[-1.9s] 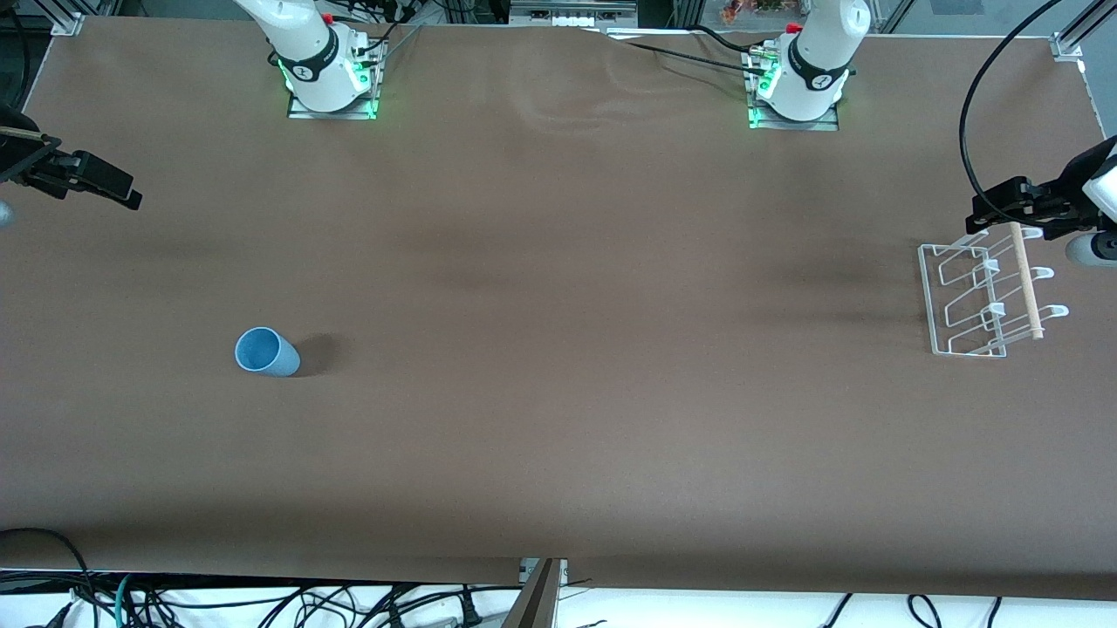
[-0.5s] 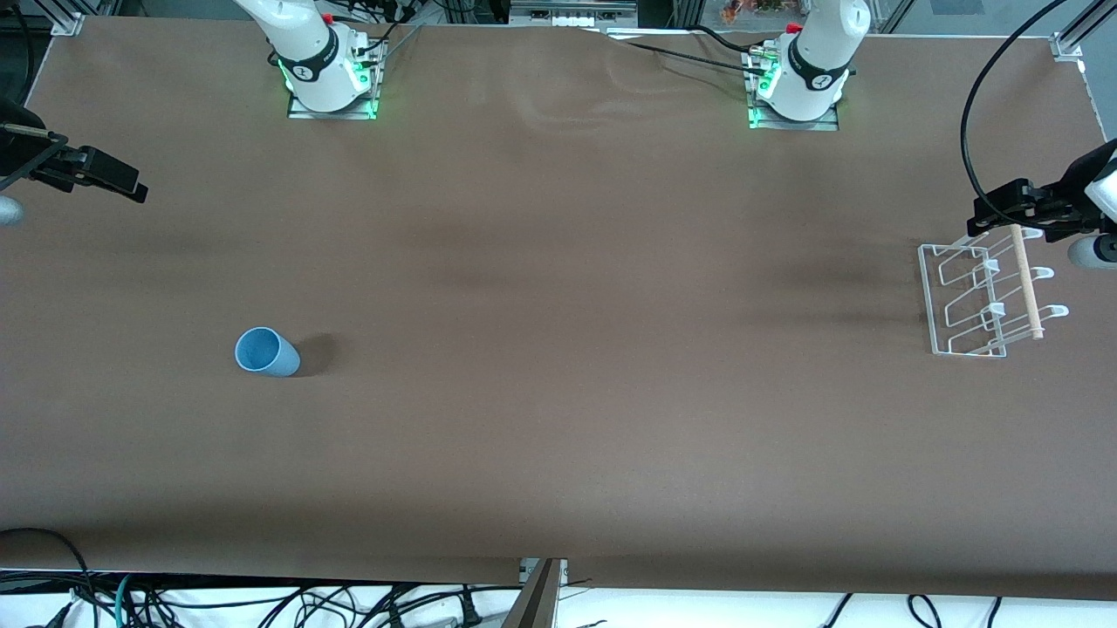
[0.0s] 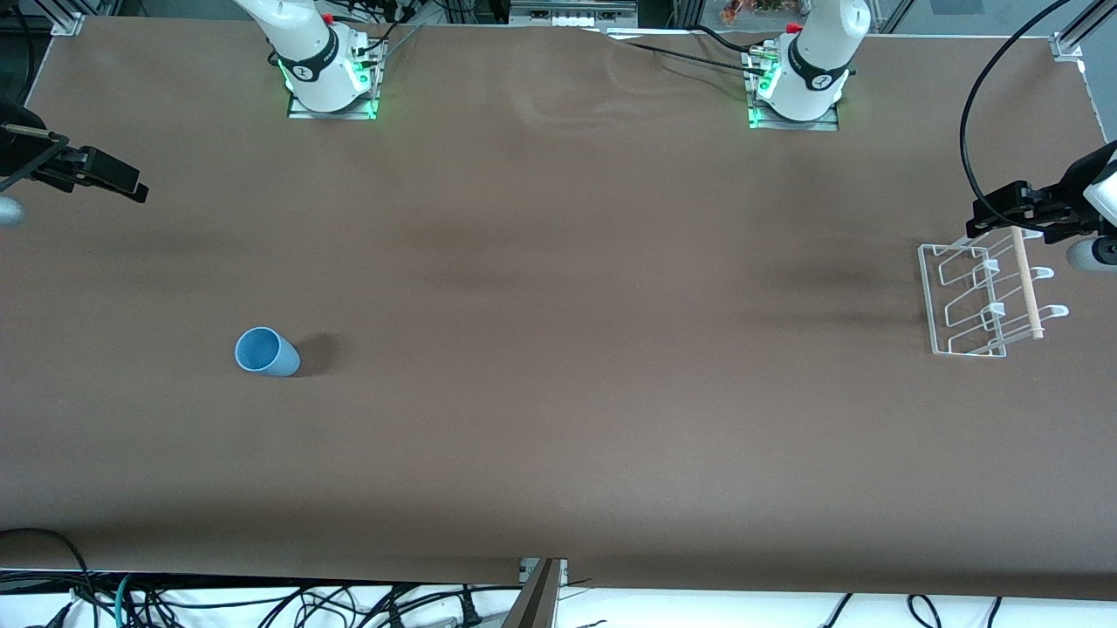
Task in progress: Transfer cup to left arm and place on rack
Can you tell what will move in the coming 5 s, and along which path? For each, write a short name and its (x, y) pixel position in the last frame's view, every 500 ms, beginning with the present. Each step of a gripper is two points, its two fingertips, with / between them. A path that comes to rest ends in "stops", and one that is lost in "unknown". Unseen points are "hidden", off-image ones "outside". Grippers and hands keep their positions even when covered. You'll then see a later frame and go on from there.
blue plastic cup: (267, 352) (267, 352) (267, 352) (267, 352) (267, 352) (267, 352) (267, 352) (264, 356) (293, 345) (360, 325) (481, 303)
robot's left gripper: (970, 230)/(1042, 235) (970, 230)/(1042, 235) (968, 230)/(1039, 235) (968, 230)/(1039, 235) (967, 230)/(1039, 236) (966, 230)/(1038, 236) (952, 230)/(1024, 238) (936, 232)/(1005, 241) (885, 234)/(950, 250) (838, 224)/(893, 258) (769, 233)/(801, 295)
robot's right gripper: (75, 186)/(142, 196) (75, 185)/(142, 195) (83, 192)/(149, 202) (103, 263)/(167, 269) (161, 333)/(217, 335) (201, 341)/(251, 342) (223, 350)/(253, 351) (244, 361)/(247, 361) (253, 349)/(255, 349) (339, 327)/(341, 327) (464, 305)/(466, 305)

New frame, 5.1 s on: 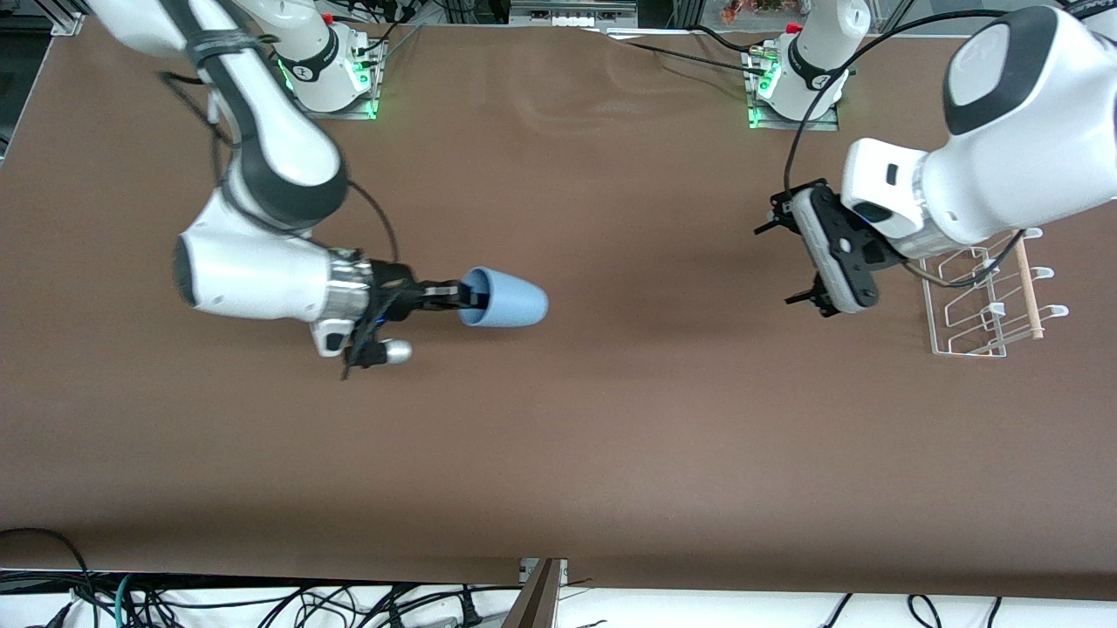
blue plastic cup: (504, 298) (612, 272) (663, 255) (673, 256) (677, 256) (677, 256) (679, 253) (679, 255) (718, 267) (792, 285) (892, 302)
robot's left gripper: (759, 233)/(787, 296) (723, 254)/(736, 319) (704, 258)/(715, 322) (695, 251)/(703, 314) (714, 238)/(719, 302) (694, 245)/(698, 307) (684, 246)/(692, 303) (683, 251)/(690, 301) (692, 254)/(700, 302) (775, 274)/(785, 322) (923, 284)/(940, 329)
robot's right gripper: (487, 303)/(489, 303) (594, 281)/(596, 281) (645, 261)/(647, 261) (657, 262)/(659, 261) (656, 267)/(658, 267) (662, 262)/(665, 262) (665, 261)/(667, 260) (663, 262)/(667, 261) (655, 248)/(685, 237) (608, 245)/(653, 226) (450, 232)/(500, 218)

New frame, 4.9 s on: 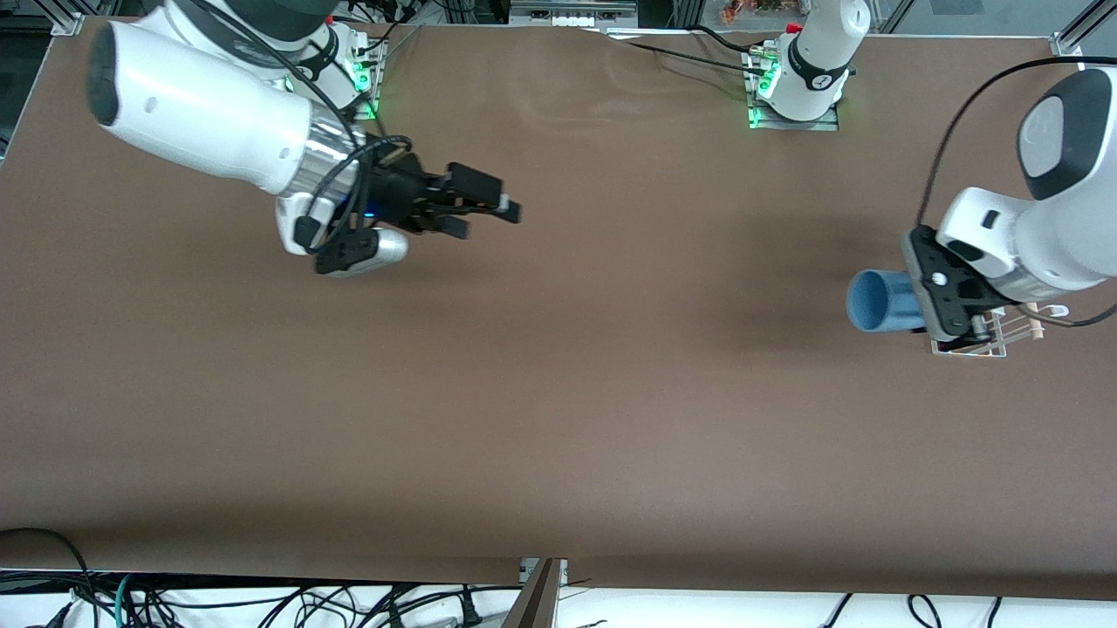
blue plastic cup: (892, 302) hidden (1086, 314) (1063, 320) (1048, 320) (1040, 319) (1032, 319) stops
robot's left gripper: (904, 285)/(920, 330) (1074, 275)/(1098, 319) outside (1110, 303)/(1115, 346) (1087, 300)/(1092, 340) (1065, 299)/(1069, 337) (1068, 302)/(1071, 339) (1069, 302)/(1072, 339) (1068, 305)/(1069, 342) (1065, 307)/(1065, 345) (1073, 312)/(1072, 350)
robot's right gripper: (468, 232)/(516, 217) (294, 262)/(353, 254) (151, 277)/(216, 277) (95, 253)/(161, 257) (52, 206)/(124, 210) (61, 192)/(129, 198) (52, 197)/(122, 202) (56, 184)/(126, 190) (57, 182)/(127, 187) (61, 180)/(130, 186) (74, 182)/(140, 185)

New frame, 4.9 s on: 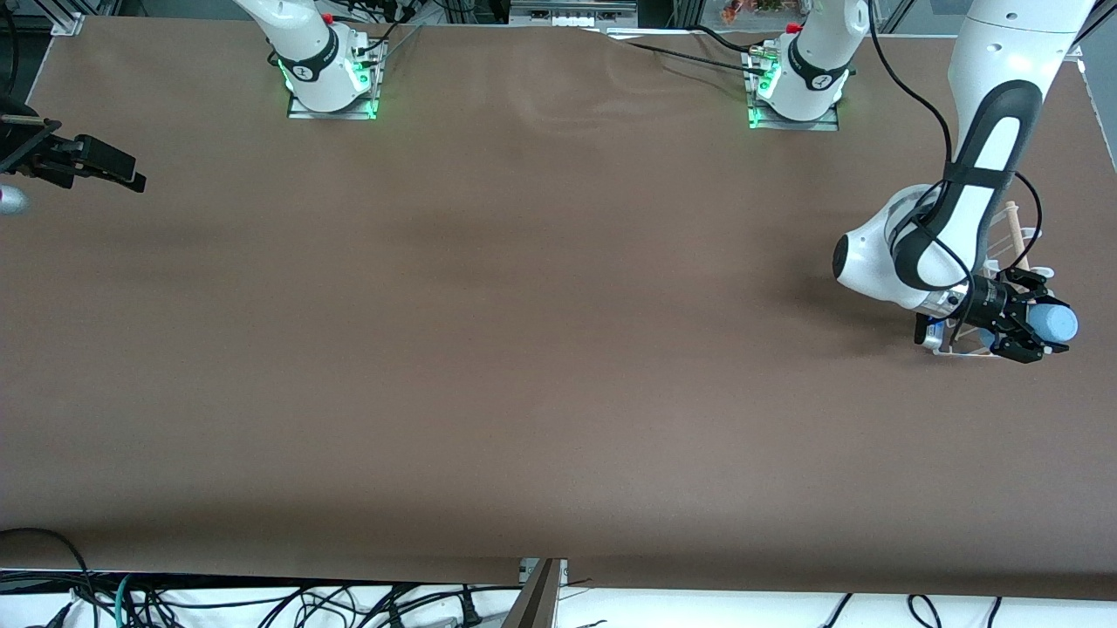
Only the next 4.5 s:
blue plastic cup: (1030, 326) (1051, 330) (1054, 325) (1032, 323) (1011, 324) hidden hidden (974, 324) stops
robot's left gripper: (1071, 312)/(1070, 349) (1095, 313)/(1090, 353) (1100, 305)/(1094, 346) (1073, 307)/(1067, 346) (1052, 310)/(1047, 348) (1046, 313)/(1047, 357) (1035, 309)/(1083, 353) (991, 315)/(1058, 348) (981, 306)/(1051, 323) (976, 271)/(1043, 267)

